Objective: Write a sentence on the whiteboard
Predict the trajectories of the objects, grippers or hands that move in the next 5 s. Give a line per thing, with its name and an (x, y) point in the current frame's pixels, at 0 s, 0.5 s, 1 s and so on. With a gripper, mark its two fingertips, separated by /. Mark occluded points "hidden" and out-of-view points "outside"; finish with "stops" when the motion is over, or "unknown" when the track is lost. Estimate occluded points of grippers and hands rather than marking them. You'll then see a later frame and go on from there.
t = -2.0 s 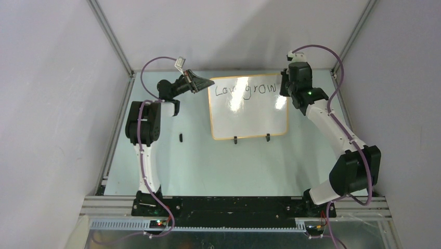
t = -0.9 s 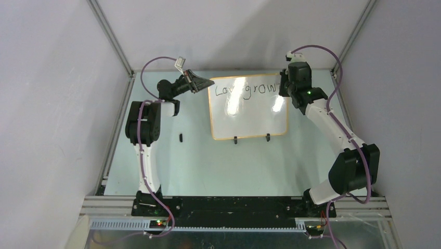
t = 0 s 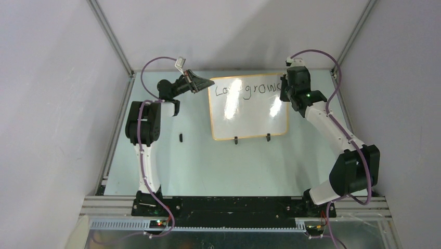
marker pen: (283, 79) (281, 81) (280, 84) (255, 96) (248, 101) (241, 105) (235, 113) (225, 115) (222, 111) hidden hidden
robot's right gripper: (284, 93)/(285, 93) (280, 94)/(281, 94) (279, 93)/(281, 93) (254, 95)/(255, 95) (240, 96)/(242, 96) (240, 103)/(241, 103) (235, 111)/(236, 110) (224, 116)/(226, 116) (221, 117)/(222, 117) stops

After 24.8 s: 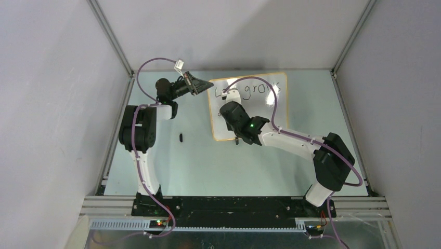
robot's right gripper: (232, 118)/(233, 118) (232, 117)/(233, 117) (233, 114)/(234, 114) (234, 116)/(235, 116) (235, 118)/(236, 118) (236, 112)/(237, 112) stops

